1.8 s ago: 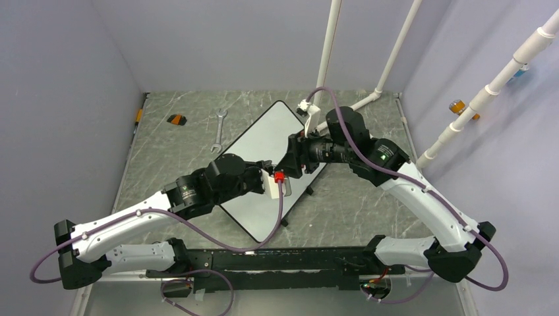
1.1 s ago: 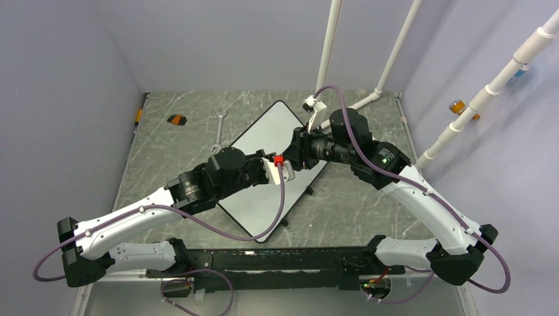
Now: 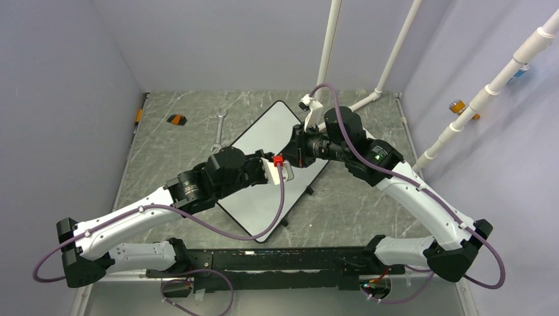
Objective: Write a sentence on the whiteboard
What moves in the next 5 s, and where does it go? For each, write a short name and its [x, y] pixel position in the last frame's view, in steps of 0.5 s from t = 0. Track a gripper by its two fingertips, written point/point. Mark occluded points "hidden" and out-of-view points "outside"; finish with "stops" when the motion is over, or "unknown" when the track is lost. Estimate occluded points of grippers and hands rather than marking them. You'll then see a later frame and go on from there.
white marker pen: [288, 155] [291, 154] [295, 158] [295, 160] [294, 163] [293, 165] [293, 166] [293, 170] [284, 162] [273, 150] [263, 140]
robot's left gripper: [275, 155]/[276, 159] [253, 148]/[263, 174] [214, 126]/[234, 141] [224, 135]/[234, 137] [231, 142]/[237, 142] [237, 147]/[241, 147] [242, 150]/[243, 150] stops
robot's right gripper: [277, 157]/[279, 156] [287, 152]/[289, 151] [292, 157]/[294, 156] [290, 161]/[292, 160] [290, 163]/[292, 162] [290, 164]/[292, 163] [290, 166]/[292, 165] [291, 169]/[293, 168] [283, 161]/[285, 160] [267, 146]/[269, 145] [258, 139]/[260, 138]

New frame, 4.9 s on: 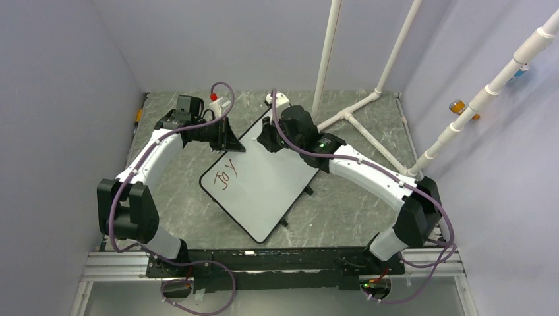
white marker pen: [264, 140] [259, 143] [261, 149] [262, 152] [260, 153] [259, 153] [265, 147] [268, 144] [270, 146] [271, 147] [269, 142]
robot's right gripper: [259, 139]/[261, 137] [254, 143]/[256, 141] [257, 148]/[259, 146] [263, 159]/[265, 158] [253, 156]/[255, 154] [256, 150]/[258, 149] [263, 144]/[265, 143] [264, 141]/[266, 140] [265, 146]/[267, 145] [267, 150]/[269, 149] [263, 138]/[265, 137]

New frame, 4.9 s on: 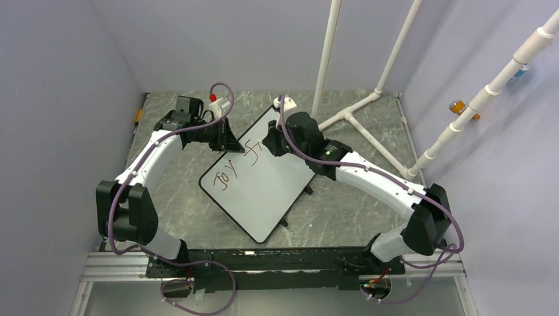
white marker pen: [269, 142] [266, 138] [269, 137] [273, 137] [277, 144] [273, 137] [275, 137] [279, 139] [279, 133] stops
robot's right gripper: [264, 141]/[267, 140] [262, 136]/[264, 135] [266, 134]/[268, 133] [269, 135]/[271, 135] [272, 144]/[274, 143] [268, 136]/[270, 135] [270, 135]/[273, 134] [274, 139]/[276, 138] [278, 128]/[280, 128] [273, 129]/[275, 128] [274, 135]/[276, 134]

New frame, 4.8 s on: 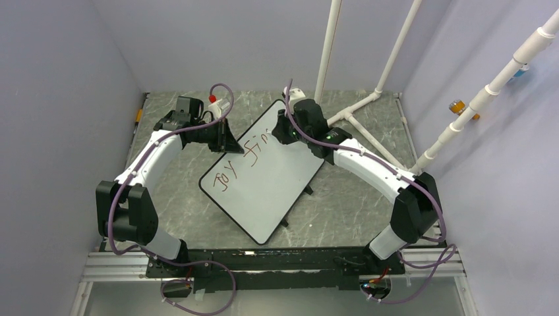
white marker pen: [279, 134] [279, 133] [274, 122] [282, 133] [285, 132] [284, 125] [283, 126] [285, 127] [288, 134] [273, 153] [259, 175]
robot's right gripper: [273, 133]/[275, 132] [274, 132]/[276, 131] [269, 121]/[271, 120] [277, 135]/[279, 135] [281, 126]/[283, 126] [280, 122]/[282, 122] [276, 125]/[278, 124] [280, 127]/[282, 127] [283, 135]/[285, 135] [270, 151]/[272, 150] [248, 181]/[250, 180]

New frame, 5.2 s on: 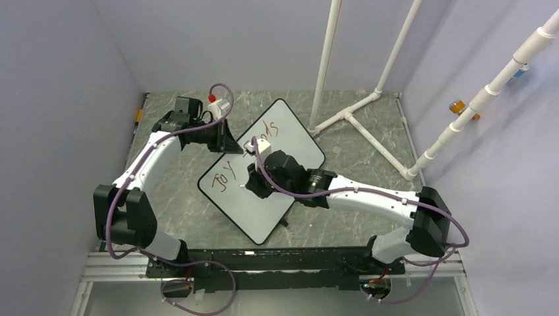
white marker pen: [252, 186] [256, 193] [259, 195] [261, 196] [263, 188] [265, 179] [269, 188] [272, 177] [274, 170] [275, 167] [277, 165]
robot's right gripper: [247, 185]/[249, 184] [252, 190]/[254, 188] [251, 180]/[253, 179] [254, 201]/[256, 199] [249, 189]/[251, 188] [262, 175]/[264, 174] [261, 189]/[263, 187] [270, 175]/[272, 174] [263, 176]/[265, 175] [275, 162]/[277, 162] [273, 166]/[275, 166]

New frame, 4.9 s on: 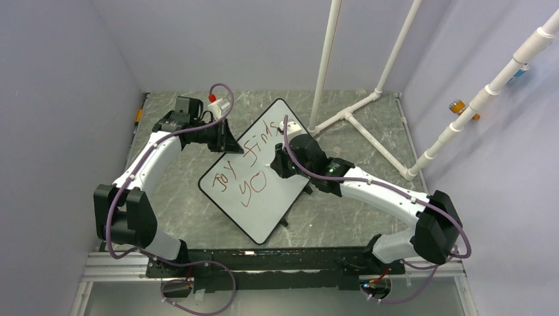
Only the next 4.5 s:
white marker pen: [277, 165] [280, 164] [282, 163] [285, 166] [284, 183] [277, 202] [278, 205] [278, 201] [278, 196] [283, 199]
robot's right gripper: [272, 165]/[274, 164] [278, 173]/[280, 172] [275, 156]/[277, 155] [282, 170]/[284, 169] [278, 177]/[280, 176] [273, 201]/[275, 199] [273, 208]/[275, 206] [272, 210]/[273, 209] [272, 195]/[274, 193] [277, 197]/[279, 196]

